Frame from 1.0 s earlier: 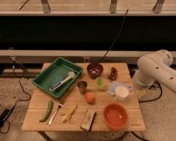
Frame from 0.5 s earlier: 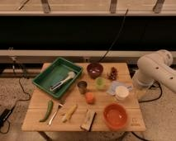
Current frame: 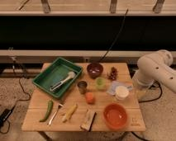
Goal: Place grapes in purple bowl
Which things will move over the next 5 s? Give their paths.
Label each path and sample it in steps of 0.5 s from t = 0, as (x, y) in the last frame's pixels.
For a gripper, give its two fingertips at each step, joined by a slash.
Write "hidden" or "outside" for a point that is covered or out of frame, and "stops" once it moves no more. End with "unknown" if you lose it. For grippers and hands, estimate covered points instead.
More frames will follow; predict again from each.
robot's right gripper: (135, 100)/(131, 84) (135, 100)/(131, 84) (135, 100)/(131, 84) (135, 100)/(131, 84) (127, 91)/(121, 76) (120, 80)/(112, 68) (116, 80)/(108, 70) (115, 84)/(106, 75) (115, 81)/(106, 73) (117, 80)/(108, 72) (117, 80)/(112, 76)

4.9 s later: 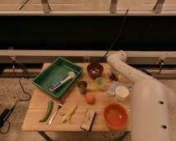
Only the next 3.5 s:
bunch of dark red grapes: (113, 75) (113, 73) (111, 71) (105, 66) (100, 65) (97, 67) (95, 69) (95, 69)
robot's right gripper: (118, 80)/(111, 75) (116, 77)/(115, 76) (113, 74)/(112, 73) (107, 67)/(107, 67) (102, 65)/(101, 65) (98, 68)/(97, 68) (98, 69)/(95, 66) (100, 71)/(93, 64)

